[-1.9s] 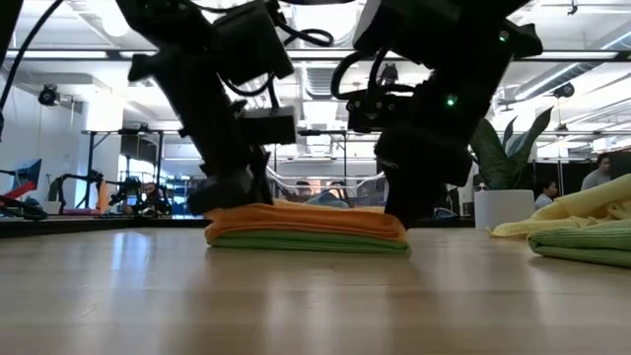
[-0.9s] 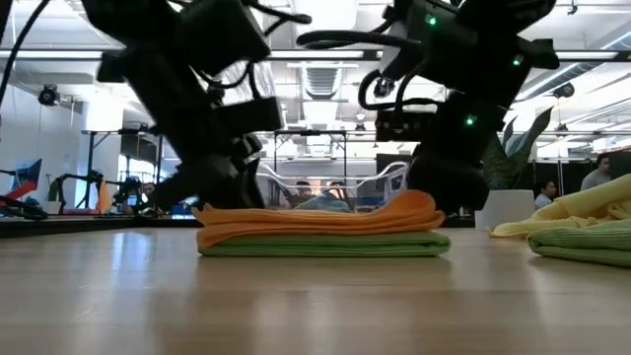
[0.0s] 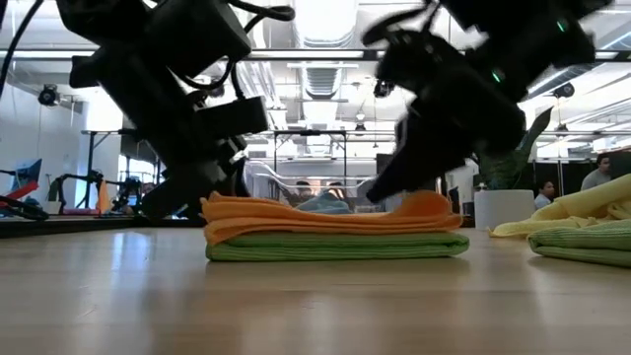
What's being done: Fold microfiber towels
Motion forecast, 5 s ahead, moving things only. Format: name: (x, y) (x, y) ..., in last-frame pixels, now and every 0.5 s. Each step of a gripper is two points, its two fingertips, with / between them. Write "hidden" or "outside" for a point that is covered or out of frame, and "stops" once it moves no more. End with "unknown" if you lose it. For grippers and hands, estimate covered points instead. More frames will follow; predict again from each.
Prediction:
orange folded towel: (331, 219) (333, 223) (333, 223) (276, 223) (212, 223) (137, 220) (77, 218) stops
green folded towel: (337, 246) (338, 248) (338, 248) (285, 248) (222, 247) (145, 245) (83, 243) stops
yellow microfiber towel: (580, 209) (580, 209) (580, 209) (580, 209) (580, 209) (580, 209) (580, 209) (543, 194) (455, 169) (385, 195) (428, 226)
robot's left gripper: (254, 225)/(251, 238) (258, 190)/(256, 198) (287, 108)/(289, 98) (328, 205)/(330, 211) (137, 237)/(114, 247) (114, 135)/(102, 133) (221, 6)/outside (230, 30)/(218, 12) (233, 16)/outside (279, 50)/(270, 34) (377, 173)/(378, 169)
robot's right gripper: (368, 202)/(368, 200) (407, 184)/(406, 187) (494, 133)/(491, 137) (496, 115)/(490, 121) (471, 139)/(474, 139) (514, 199)/(509, 190) (515, 226)/(518, 218) (503, 242)/(503, 242) outside outside outside

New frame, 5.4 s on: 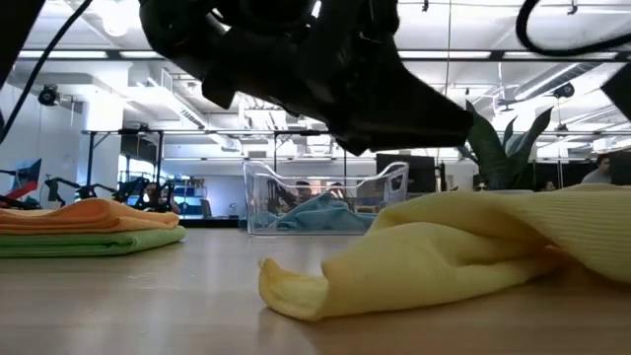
yellow microfiber towel: (463, 250) (465, 248) (465, 251) (461, 259) (459, 258) (459, 259) (457, 260) (455, 261) (444, 236) (398, 139) (366, 132)
robot's left gripper: (458, 141)/(464, 130) (527, 169)/(544, 164) (530, 177)/(541, 174) (577, 216)/(603, 217) (563, 199)/(565, 199) (544, 212)/(563, 211) (544, 215)/(558, 214) (564, 254)/(576, 256) (563, 202)/(564, 202) (349, 27)/(349, 27) (254, 20)/(254, 20)

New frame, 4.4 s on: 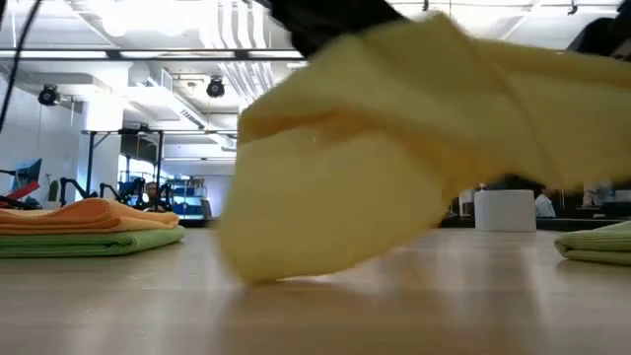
yellow microfiber towel: (404, 140) (373, 133) (341, 126) (339, 135) (318, 209) (317, 256) (320, 264) (320, 265) (321, 266) (325, 257) (337, 262)
robot's left gripper: (396, 34)/(396, 33) (253, 18)/(252, 18) (251, 7)/(251, 7) (181, 59)/(181, 59) outside (159, 177)/(159, 177) (165, 196)/(165, 196) (177, 216)/(168, 214) (132, 135)/(97, 105) (73, 304)/(12, 288) (96, 240)/(39, 211)
robot's right gripper: outside outside (430, 38)/(430, 38) (497, 71)/(497, 71) outside outside (602, 226)/(602, 226) (549, 196)/(541, 192) (619, 150)/(583, 169) (524, 222)/(519, 219) (510, 180)/(505, 182)

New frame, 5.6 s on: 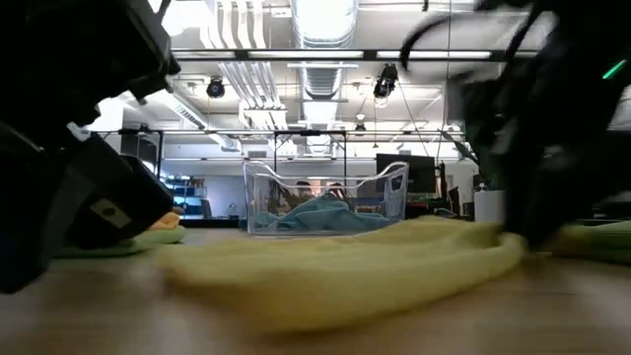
yellow microfiber towel: (350, 268) (427, 259) (485, 264) (494, 263) (503, 262) (508, 261) (513, 261) stops
robot's left gripper: (28, 279)/outside (213, 208)/(187, 199) (283, 256)/(277, 263) (358, 252)/(359, 260) (379, 227)/(382, 234) (392, 247)/(398, 255) (384, 268)/(389, 278) (382, 271)/(387, 281) stops
robot's right gripper: (523, 267)/(513, 259) (412, 153)/(409, 152) (590, 308)/(565, 302) (511, 211)/(495, 213) (435, 223)/(431, 221) (441, 229)/(436, 226) (482, 266)/(476, 261) (494, 235)/(488, 230) (520, 229)/(513, 225) (469, 235)/(468, 231) (458, 213)/(458, 211)

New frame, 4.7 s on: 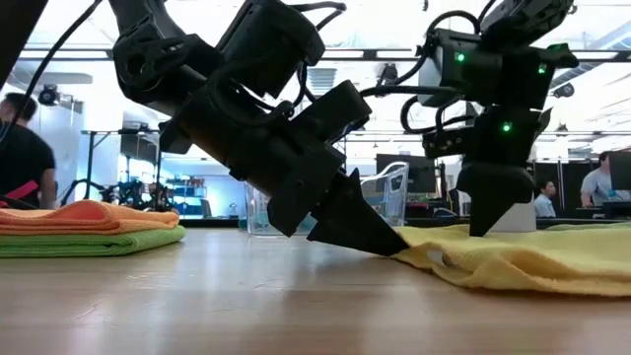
yellow microfiber towel: (517, 258) (515, 263) (500, 269) (476, 278) (452, 286) (450, 287) (447, 273) (465, 189) (452, 177) (431, 184) (418, 196)
robot's left gripper: (381, 274)/(385, 284) (382, 272)/(386, 282) (378, 270)/(378, 281) (341, 250)/(333, 260) (335, 249)/(324, 259) (330, 248)/(318, 259) (261, 177)/(244, 179) (233, 180)/(219, 180) (215, 202)/(201, 205) (211, 210)/(198, 216) (215, 211)/(203, 217)
robot's right gripper: (477, 241)/(478, 237) (455, 182)/(454, 182) outside/(628, 258) outside/(589, 227) (534, 344)/(479, 289) outside/(544, 332) outside (515, 69)/(514, 69) (406, 181)/(406, 181) (393, 171)/(393, 171) (378, 174)/(378, 174)

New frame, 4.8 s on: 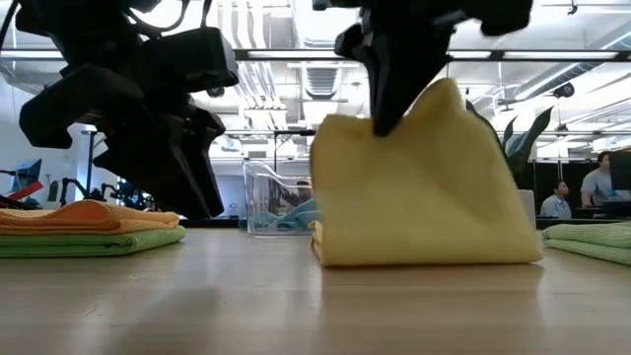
yellow microfiber towel: (419, 187) (417, 208) (405, 216) (386, 214) (368, 205) (363, 216) (363, 221) (363, 225) (380, 234) (414, 236) (448, 239)
robot's left gripper: (215, 210)/(203, 216) (217, 210)/(205, 216) (237, 199)/(227, 204) (237, 202)/(227, 208) (238, 206)/(230, 212) (235, 211)/(226, 218) (236, 213)/(227, 219) (235, 213)/(226, 220) (234, 213)/(225, 220) (279, 188)/(275, 191) (314, 253)/(317, 264)
robot's right gripper: (378, 138)/(378, 138) (380, 203)/(380, 203) (357, 169)/(357, 169) (365, 190)/(365, 190) (353, 164)/(353, 164) (349, 198)/(349, 198) (355, 206)/(354, 203) (350, 177)/(348, 173) (384, 252)/(378, 250) (422, 180)/(418, 177) (533, 242)/(521, 237)

